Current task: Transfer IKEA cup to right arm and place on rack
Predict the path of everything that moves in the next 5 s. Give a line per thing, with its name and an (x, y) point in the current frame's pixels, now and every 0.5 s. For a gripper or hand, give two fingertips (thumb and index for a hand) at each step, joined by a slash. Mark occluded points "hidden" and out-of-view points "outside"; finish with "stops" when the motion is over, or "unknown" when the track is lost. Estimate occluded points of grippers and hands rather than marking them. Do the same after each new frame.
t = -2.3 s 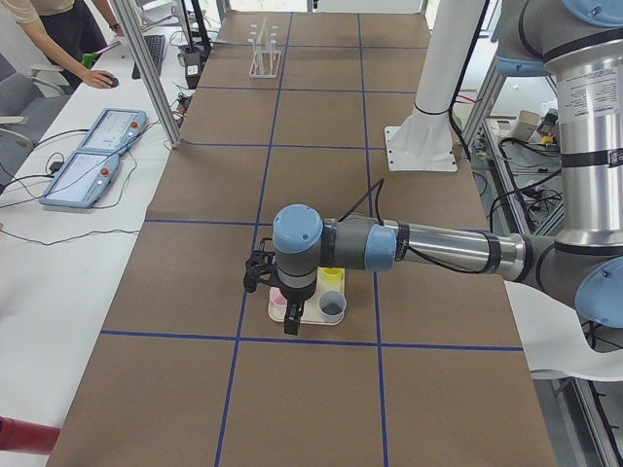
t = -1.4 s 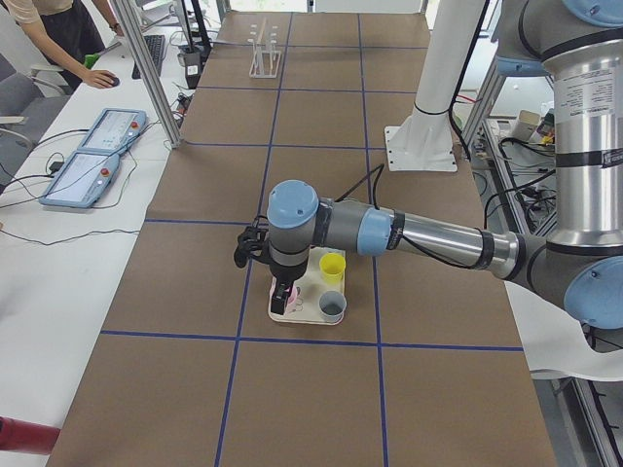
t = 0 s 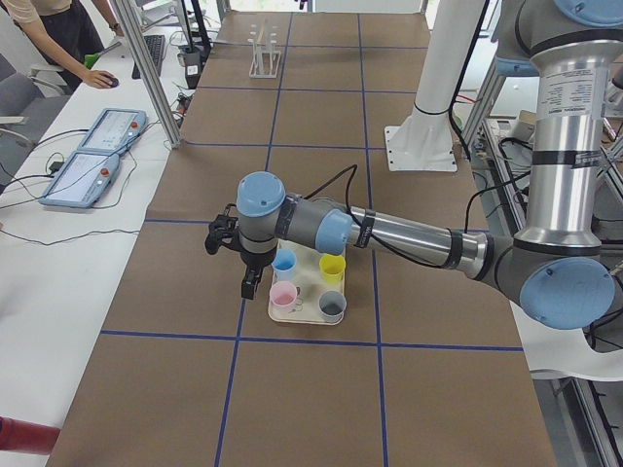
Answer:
pink cup: (283, 297) (283, 297) (283, 297) (283, 297) (283, 297) (283, 296) (275, 286) hidden hidden hidden hidden
robot's left gripper: (251, 294)/(262, 263) (259, 299)/(270, 269) (269, 310)/(278, 281) (276, 315)/(284, 288) (277, 316)/(283, 300) (279, 306)/(279, 306) (274, 302)/(274, 301) (254, 269)/(255, 268) (245, 216)/(245, 215) (248, 167)/(248, 167) (260, 138)/(260, 138)
robot's right gripper: (303, 9)/(298, 2) (300, 26)/(295, 19) (302, 41)/(298, 32) (302, 49)/(298, 40) (302, 50)/(298, 41) (303, 51)/(298, 41) (300, 50)/(296, 40) (292, 50)/(287, 40) (284, 59)/(276, 51) (284, 74)/(271, 65) (284, 88)/(269, 79)

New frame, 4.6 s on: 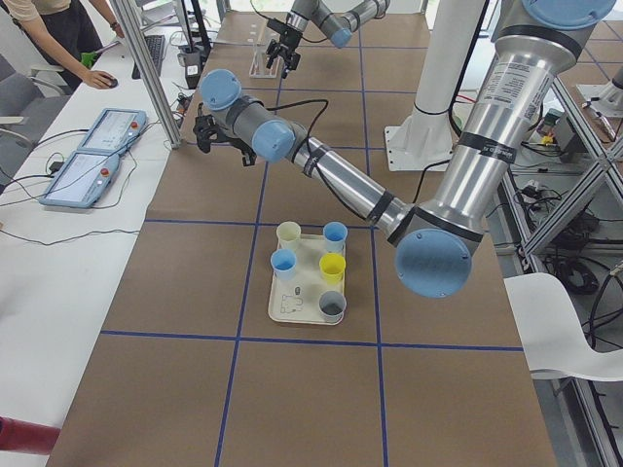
robot's left gripper: (253, 157)/(253, 157) (262, 132)/(262, 131) (263, 110)/(263, 110) (273, 102)/(273, 101) (278, 100)/(278, 100) (283, 100)/(283, 100) (285, 99)/(285, 98) (286, 98)/(286, 98) (286, 97)/(285, 94) (280, 104)/(275, 80) (250, 128)/(247, 103)
robot's right gripper: (284, 77)/(270, 68) (285, 92)/(269, 83) (291, 103)/(274, 94) (296, 105)/(278, 96) (297, 104)/(278, 95) (296, 103)/(277, 92) (294, 101)/(277, 92) (292, 101)/(277, 92) (291, 101)/(276, 92) (288, 100)/(274, 91) (273, 88)/(260, 76)

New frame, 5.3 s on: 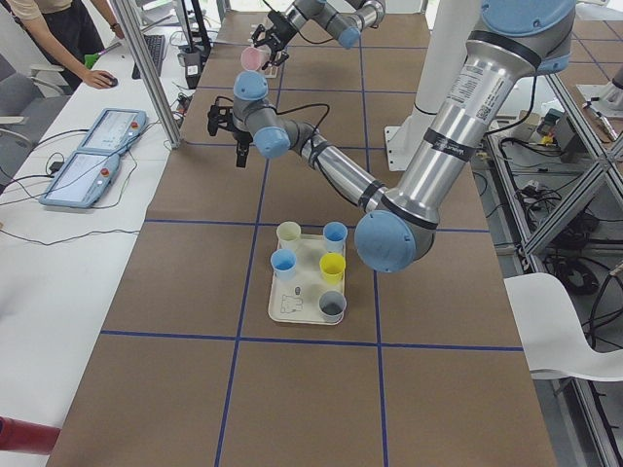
pink cup: (253, 58) (241, 33) hidden hidden (241, 4) (242, 11) (244, 17) (246, 23) (248, 26) (250, 31) (253, 39)
robot's left gripper: (240, 162)/(243, 139) (234, 199)/(243, 176) (234, 206)/(245, 183) stops
robot's right gripper: (264, 70)/(252, 57) (250, 42)/(238, 29) (245, 9)/(232, 1) outside (243, 1)/(233, 5) (247, 7)/(236, 10) (248, 12)/(238, 16) (251, 16)/(241, 19) (253, 17)/(243, 21) stops

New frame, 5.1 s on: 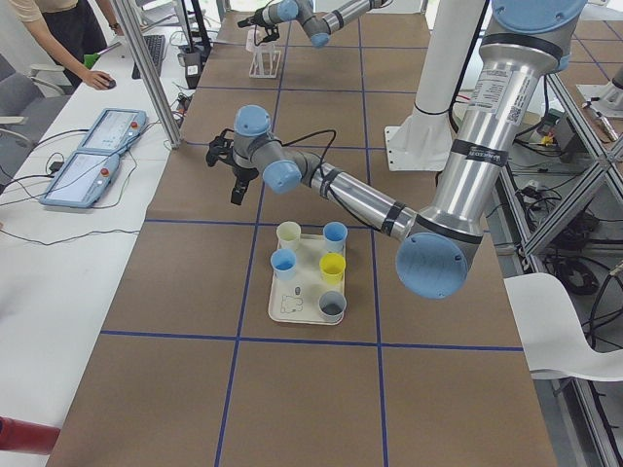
light blue cup: (283, 264) (283, 264) (283, 264) (283, 264) (283, 264) (283, 264) (283, 263) (275, 252) (267, 240) hidden hidden
robot's left gripper: (238, 203)/(248, 180) (240, 209)/(251, 185) (255, 246)/(267, 221) (280, 276)/(290, 250) (286, 284)/(295, 260) (284, 279)/(292, 258) (285, 277)/(290, 263) (288, 269)/(288, 268) (271, 262)/(271, 261) (256, 216)/(256, 215) (246, 164)/(246, 163)
robot's right gripper: (255, 20)/(241, 24) (251, 26)/(236, 23) (262, 40)/(245, 26) (275, 54)/(263, 41) (289, 62)/(278, 52) (291, 64)/(279, 54) (292, 65)/(280, 55) (292, 66)/(280, 56) (293, 69)/(281, 59) (291, 74)/(278, 63) (289, 78)/(272, 68)

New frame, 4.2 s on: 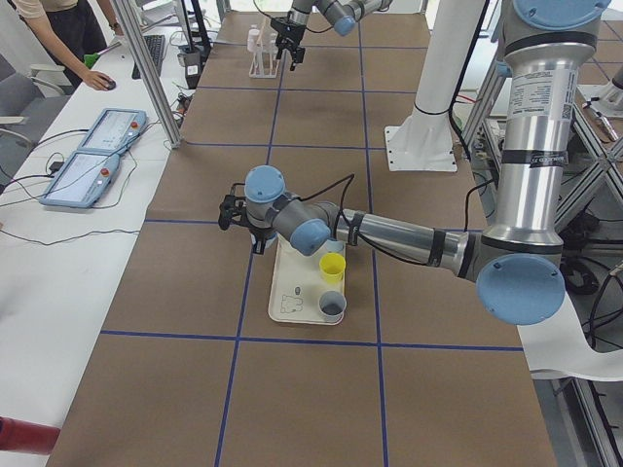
robot's left gripper: (262, 245)/(262, 244) (249, 192)/(249, 191) (250, 144)/(250, 143) (265, 120)/(265, 119) (277, 107)/(277, 106) (284, 103)/(284, 102) (289, 100)/(288, 99) (292, 101)/(292, 100) stops
robot's right gripper: (293, 70)/(280, 60) (291, 75)/(276, 64) (287, 83)/(270, 73) (288, 91)/(270, 83) (294, 97)/(276, 87) (300, 99)/(281, 88) (302, 102)/(283, 91) (300, 101)/(281, 90) (296, 101)/(280, 90) stops

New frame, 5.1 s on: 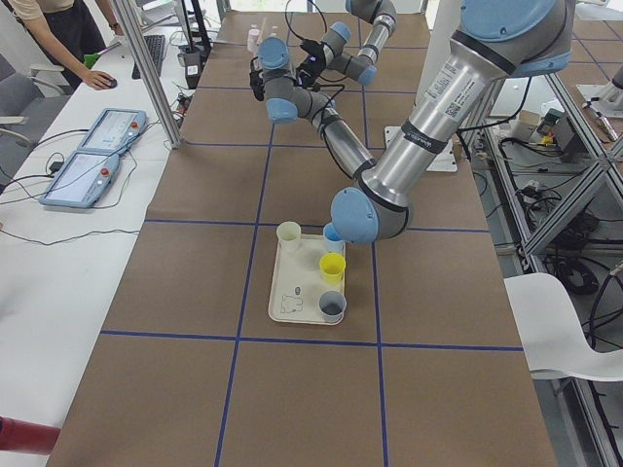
light blue cup: hidden hidden hidden (257, 54) hidden hidden hidden hidden (247, 7) (249, 9) (251, 14)
hand on the left: (112, 77)/(115, 84) (112, 77)/(115, 84) (112, 76)/(115, 83) (121, 48)/(126, 56) (122, 45)/(126, 53) (117, 57)/(121, 65) (113, 69)/(115, 77) (111, 75)/(113, 83) (112, 76)/(114, 83) (106, 62)/(110, 70) (96, 38)/(101, 44)
robot's left gripper: (293, 97)/(293, 96) (293, 100)/(290, 86) (282, 110)/(278, 84) (253, 136)/(251, 110) (237, 175)/(242, 150) (238, 187)/(245, 162) stops
robot's right gripper: (295, 102)/(280, 92) (295, 102)/(281, 93) (288, 99)/(275, 89) (273, 79)/(262, 68) (261, 47)/(250, 36) (260, 19)/(248, 8) outside outside outside outside/(241, 1) (253, 4)/(243, 6)

